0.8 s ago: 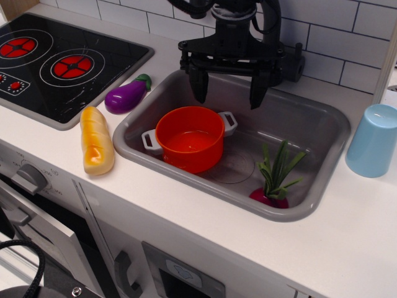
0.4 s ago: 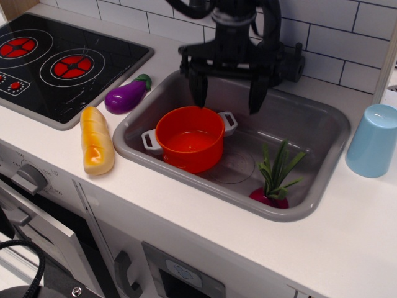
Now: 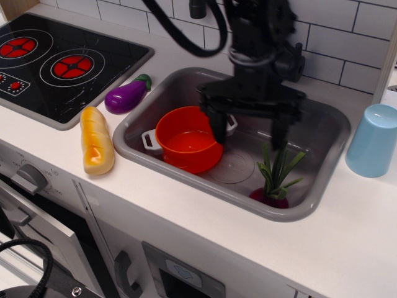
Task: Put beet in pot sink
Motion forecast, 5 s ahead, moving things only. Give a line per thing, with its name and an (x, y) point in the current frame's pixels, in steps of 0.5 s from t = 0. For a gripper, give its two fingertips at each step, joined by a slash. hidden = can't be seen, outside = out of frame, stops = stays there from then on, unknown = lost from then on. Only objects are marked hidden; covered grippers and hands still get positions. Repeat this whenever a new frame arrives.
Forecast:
purple toy beet with green leaves: (274, 184) (274, 184) (274, 184) (274, 185) (275, 189) (232, 154) (192, 127) (188, 119) (194, 123) (199, 129) (202, 135)
black robot gripper: (220, 143)/(276, 150) (237, 162)/(293, 167) (247, 178)/(303, 182) (261, 185)/(300, 189) (272, 187)/(284, 188) (227, 144)/(240, 145) (186, 118)/(199, 118) (182, 112)/(193, 111) (187, 115)/(199, 114) (174, 112)/(204, 110) (159, 107)/(208, 104)

